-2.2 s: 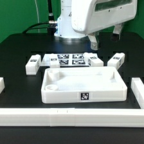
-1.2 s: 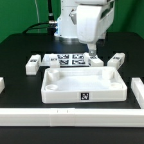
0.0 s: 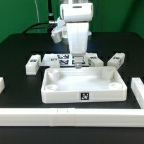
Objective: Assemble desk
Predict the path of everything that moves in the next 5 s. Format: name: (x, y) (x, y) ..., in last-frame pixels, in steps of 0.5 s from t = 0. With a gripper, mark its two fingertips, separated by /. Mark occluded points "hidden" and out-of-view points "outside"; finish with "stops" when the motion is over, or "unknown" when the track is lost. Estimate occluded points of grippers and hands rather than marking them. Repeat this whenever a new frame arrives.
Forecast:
white desk top: (84, 85) (82, 86) (80, 87) (80, 89) (83, 91) (87, 93) (92, 95) (95, 96) stops
gripper: (78, 67)/(77, 60) (79, 79)/(81, 69) (78, 78)/(80, 72) (79, 75)/(79, 75) (79, 75)/(79, 75) (84, 80)/(84, 79) (90, 84)/(90, 83) (91, 84)/(91, 81) (92, 77)/(94, 69) (99, 65)/(108, 58) (103, 65)/(112, 58)

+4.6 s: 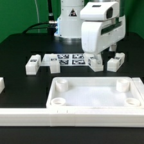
white desk leg: (94, 62) (94, 62) (94, 62) (94, 62) (94, 62) (94, 62) (94, 62) (94, 62) (94, 62) (92, 61) (90, 60)
gripper: (102, 64)/(111, 58) (102, 65)/(112, 58) (100, 62)/(119, 58) (99, 62)/(121, 60) (100, 61)/(121, 62) (101, 61)/(122, 62) (98, 61)/(119, 62) (99, 61)/(119, 62) (104, 64)/(124, 66) (103, 66)/(123, 67) (103, 65)/(123, 67)

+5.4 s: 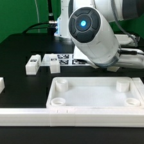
white desk leg: (116, 62) (116, 63) (120, 55) (120, 52) (122, 51) (122, 49) (121, 48) (125, 49) (128, 50) (130, 53) (133, 58)
gripper: (105, 65)/(123, 67) (110, 66)/(119, 66) (114, 58)/(124, 58) (116, 52)/(126, 52) (115, 48)/(126, 47) (116, 50)/(127, 48) (114, 40)/(127, 37) (116, 36)/(130, 34) (120, 35)/(135, 33) (124, 37)/(139, 35) (124, 41)/(138, 40)

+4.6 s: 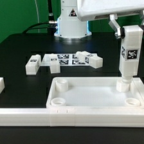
white desk leg: (131, 54) (133, 60) (137, 64) (137, 70) (137, 74) (137, 77) stops
gripper: (124, 37)/(138, 36) (126, 43)/(140, 41) (131, 47)/outside (131, 53)/outside (131, 57)/outside (132, 62)/outside (132, 62)/outside (124, 62)/outside (122, 53)/outside (122, 54)/outside (125, 61)/outside

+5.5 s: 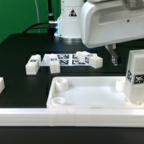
white desk leg: (137, 78) (136, 78) (134, 78) (133, 78) (133, 78) (130, 77) (128, 77) (128, 78) (128, 78) (129, 78) (131, 78)
gripper: (121, 63)/outside (126, 63)/outside (128, 62)/(143, 60) (125, 61)/(140, 61) (128, 59)/(139, 62) (126, 58)/(141, 64) (118, 59)/outside (113, 63)/outside (110, 65)/(143, 61) (120, 63)/(134, 60) (120, 63)/(135, 60)

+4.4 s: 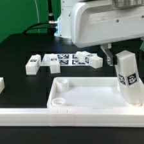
white desk leg: (128, 78) (131, 78) (133, 78) (135, 78) (136, 78) (138, 78) (139, 78) (140, 79) (140, 79) (139, 79) (137, 79)
gripper: (115, 64)/(138, 60) (120, 63)/(135, 60) (122, 62)/(138, 62) (128, 61)/(142, 63) (133, 60)/(143, 64) (136, 60)/outside (127, 60)/outside (123, 61)/outside (124, 63)/outside (131, 64)/outside (130, 64)/outside

